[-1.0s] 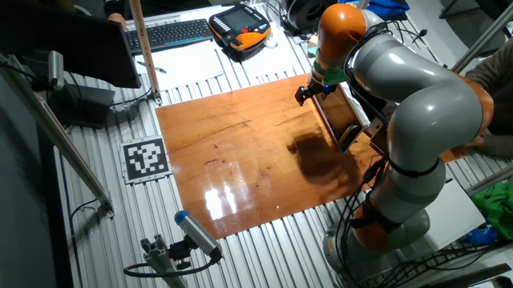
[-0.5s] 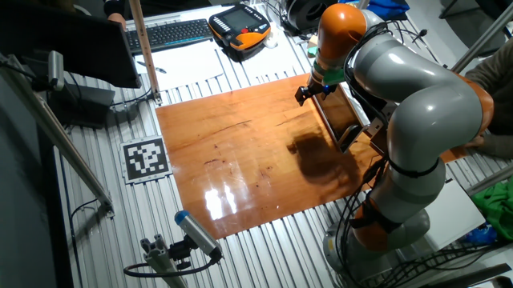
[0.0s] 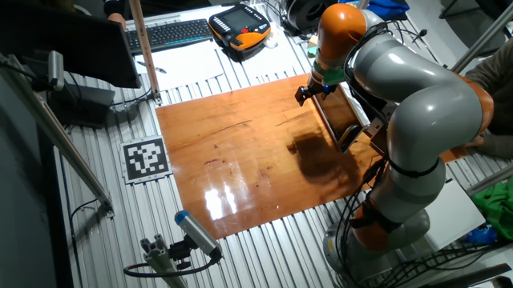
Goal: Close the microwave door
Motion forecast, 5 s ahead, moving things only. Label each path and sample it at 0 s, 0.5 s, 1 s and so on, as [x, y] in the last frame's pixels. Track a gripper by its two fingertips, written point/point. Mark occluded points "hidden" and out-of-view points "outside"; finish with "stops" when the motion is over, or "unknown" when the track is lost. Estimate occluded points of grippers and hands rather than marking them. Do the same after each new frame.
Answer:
gripper: [301, 103]/[321, 98] [303, 105]/[318, 98] [307, 104]/[314, 100] [311, 102]/[311, 102] [311, 102]/[311, 102] [310, 102]/[310, 102] [310, 103]/[310, 103] [316, 105]/[316, 105] [330, 115]/[330, 115] [343, 118]/[343, 118] [354, 113]/[354, 113]

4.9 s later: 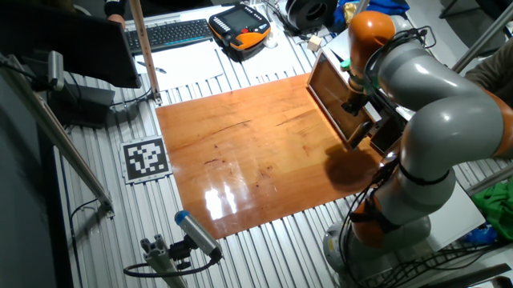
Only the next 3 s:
dark glass microwave door: [340, 102] [342, 100] [344, 99] [347, 97] stops
gripper: [351, 114]/[351, 114] [361, 110]/[361, 110] [365, 107]/[365, 107] [370, 103]/[370, 103] [374, 102]/[374, 102] [362, 102]/[362, 102] [352, 106]/[352, 106]

